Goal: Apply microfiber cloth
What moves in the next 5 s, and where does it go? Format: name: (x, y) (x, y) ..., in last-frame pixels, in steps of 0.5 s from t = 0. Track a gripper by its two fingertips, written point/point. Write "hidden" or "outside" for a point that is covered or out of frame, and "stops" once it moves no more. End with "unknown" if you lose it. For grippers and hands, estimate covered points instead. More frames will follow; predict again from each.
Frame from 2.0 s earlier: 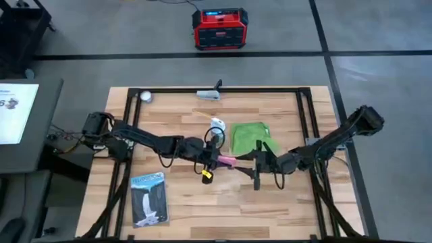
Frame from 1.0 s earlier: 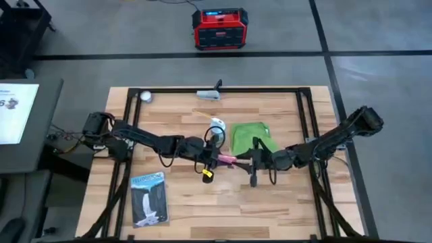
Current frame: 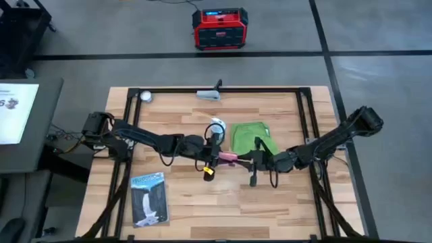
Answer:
pink smartphone: (228, 157) (229, 157) (229, 157) (229, 157) (229, 157) (229, 156) (223, 152) (209, 130) (193, 115) (178, 112) (172, 109)
left gripper: (234, 162)/(232, 158) (234, 164)/(233, 156) (234, 165)/(233, 155) (234, 165)/(234, 155) (235, 163)/(234, 157) (234, 161)/(233, 158) (227, 154)/(227, 152) (214, 133)/(213, 130) (198, 118)/(197, 114) (184, 113)/(181, 110) (178, 109)/(175, 106)
right gripper: (233, 161)/(236, 157) (233, 160)/(237, 157) (234, 160)/(238, 157) (234, 160)/(239, 157) (234, 160)/(239, 157) (234, 162)/(239, 157) (234, 162)/(236, 153) (234, 151)/(234, 147) (232, 145)/(232, 144) (227, 140)/(227, 139) (225, 128)/(225, 127)

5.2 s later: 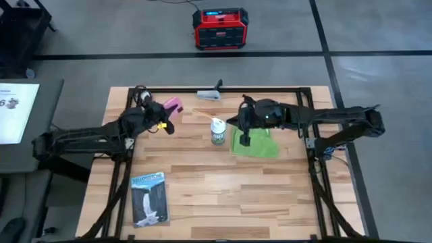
pink smartphone: (172, 107) (177, 104) (178, 103) (178, 105) (178, 107) (178, 108) (179, 108) (179, 109) (179, 109) (180, 108) (183, 107)
left gripper: (178, 105)/(175, 103) (183, 103)/(180, 101) (184, 102)/(181, 100) (184, 103)/(181, 102) (184, 105)/(181, 104) (184, 106)/(181, 105) (184, 106)/(181, 105) (184, 107)/(182, 105) (184, 107)/(182, 105) (185, 106)/(182, 105) (188, 104)/(185, 103)
right gripper: (226, 122)/(226, 120) (219, 115)/(219, 113) (216, 112)/(217, 109) (214, 114)/(216, 109) (213, 116)/(216, 110) stops

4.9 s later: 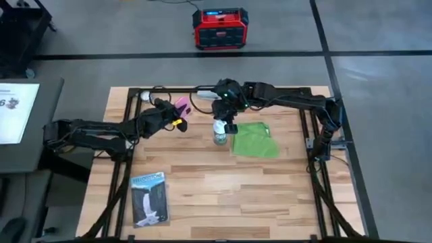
right gripper: (213, 118)/(215, 113) (213, 118)/(215, 113) (214, 119)/(215, 114) (214, 119)/(215, 114) (214, 119)/(215, 115) (214, 120)/(216, 116) (215, 121)/(216, 117) (214, 121)/(215, 117) (213, 122)/(214, 118) (211, 123)/(212, 120) (218, 124)/(219, 122)

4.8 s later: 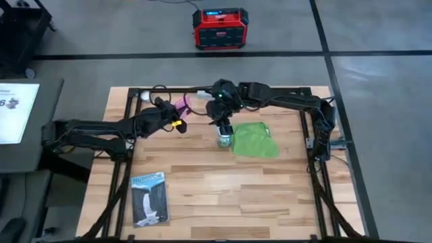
pink smartphone: (182, 107) (183, 110) (183, 112) (183, 114) (183, 117) (184, 119) (185, 123) (184, 129) (184, 133) (183, 133) (182, 136)
green microfiber cloth: (254, 140) (254, 140) (254, 140) (254, 140) (254, 140) (254, 140) (254, 140) (254, 140) (253, 140) (249, 140) (246, 158)
left gripper: (188, 106)/(185, 104) (188, 109)/(186, 106) (189, 111)/(186, 109) (189, 114)/(186, 112) (189, 117)/(187, 115) (190, 119)/(188, 117) (191, 124)/(189, 121) (190, 130)/(188, 127) (189, 133)/(187, 130) (188, 134)/(186, 130) (188, 137)/(186, 134)
right gripper: (209, 125)/(210, 123) (233, 122)/(234, 120) (257, 118)/(258, 117) (266, 128)/(266, 126) (263, 140)/(263, 139) (261, 145)/(261, 143) (258, 148)/(258, 144) (253, 152)/(254, 144) (249, 153)/(250, 140) (243, 150)/(244, 142) (243, 165)/(244, 161)

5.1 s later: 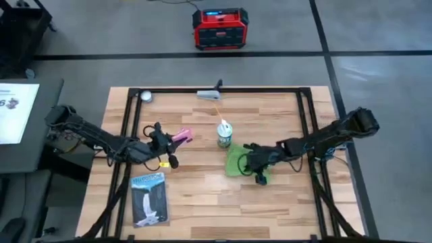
green microfiber cloth: (246, 163) (218, 160) (199, 149) (190, 156) (189, 155) (191, 152) (190, 149) (188, 147) (187, 144) (189, 137) (199, 160)
right gripper: (243, 169)/(244, 166) (224, 159)/(224, 157) (202, 145)/(202, 143) (191, 148)/(191, 146) (190, 146)/(189, 143) (190, 142)/(189, 139) (190, 138)/(189, 135) (189, 135)/(188, 132) (188, 131)/(188, 128) (191, 132)/(191, 130) (200, 152)/(200, 150)

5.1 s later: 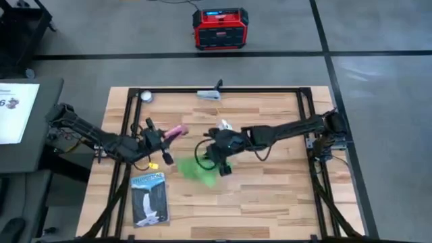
pink smartphone: (175, 132) (175, 134) (175, 134) (175, 134) (175, 134) (178, 138) (185, 146) (192, 154) (203, 159) stops
green microfiber cloth: (202, 169) (229, 163) (258, 151) (256, 153) (247, 166) stops
left gripper: (182, 132)/(180, 130) (182, 135)/(180, 132) (182, 134)/(180, 132) (182, 134)/(180, 132) (182, 134)/(180, 132) (185, 138)/(183, 135) (192, 146)/(191, 143) (200, 155)/(199, 152) (209, 158)/(208, 158) (212, 158)/(211, 162) (211, 159)/(209, 163)
right gripper: (203, 158)/(203, 156) (225, 159)/(225, 157) (255, 147)/(256, 145) (252, 155)/(252, 153) (244, 173)/(245, 170) (241, 175)/(241, 169) (238, 174)/(238, 167) (236, 172)/(236, 164) (233, 168)/(232, 161) (230, 169)/(227, 163) (224, 170)/(219, 166)

